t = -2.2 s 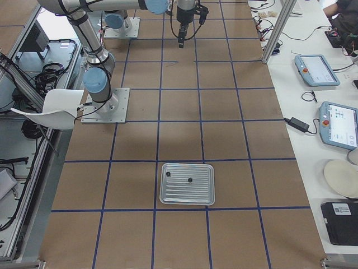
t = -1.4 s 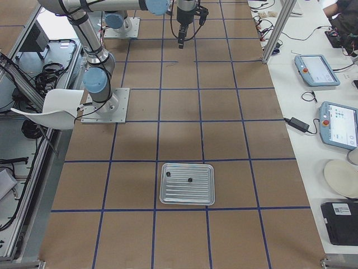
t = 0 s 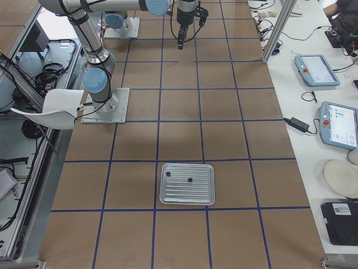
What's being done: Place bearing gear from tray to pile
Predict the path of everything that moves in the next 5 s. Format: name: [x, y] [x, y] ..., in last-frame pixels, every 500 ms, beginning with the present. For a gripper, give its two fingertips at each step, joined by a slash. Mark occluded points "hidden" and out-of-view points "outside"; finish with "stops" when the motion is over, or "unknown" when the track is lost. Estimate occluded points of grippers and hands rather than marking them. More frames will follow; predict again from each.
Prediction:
robot's right gripper: [184, 38]/[180, 49] [187, 53]/[182, 64] [193, 86]/[188, 99] [193, 129]/[190, 145] [194, 151]/[191, 167] [193, 162]/[189, 177] [192, 170]/[189, 183] [192, 174]/[189, 186] [193, 176]/[190, 187] [192, 178]/[190, 185] [191, 178]/[190, 182]

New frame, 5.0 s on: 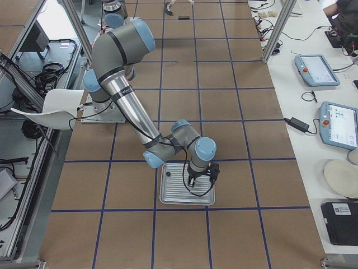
small black bearing gear: hidden [203, 143] [204, 119] [205, 81] [199, 66] [191, 61] [184, 57] [184, 57] [184, 57] hidden [184, 57]
robot's left gripper: outside outside outside outside outside outside outside outside [187, 3]/[188, 11] [187, 25]/[189, 33] [183, 43]/[186, 52]
robot's right gripper: [191, 179]/[190, 183] [197, 158]/[196, 162] [212, 112]/[211, 115] [211, 76]/[209, 78] [197, 57]/[196, 59] [189, 54]/[187, 56] [186, 57]/[185, 59] [192, 52]/[188, 58] [200, 54]/[196, 64] [202, 77]/[198, 89] [192, 109]/[190, 124]

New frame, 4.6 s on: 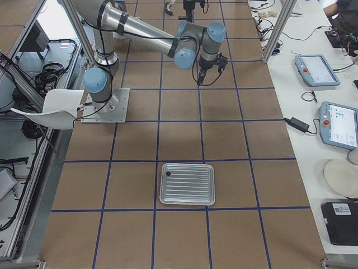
robot's left gripper: [186, 27]/[189, 35] [183, 44]/[186, 53] [185, 51]/[188, 60] [186, 54]/[188, 59] [186, 55]/[186, 57] [190, 50]/[190, 51] [187, 50]/[188, 54] [184, 50]/[185, 58] [189, 41]/[191, 50] [194, 20]/[196, 29] outside/[196, 7]
robot's right gripper: [202, 80]/[198, 92] [191, 112]/[188, 127] [178, 143]/[176, 160] [178, 164]/[176, 182] [174, 169]/[172, 183] [169, 171]/[167, 181] [168, 171]/[166, 181] [168, 171]/[167, 180] [167, 172]/[166, 177] [168, 172]/[167, 177] [179, 160]/[179, 165]

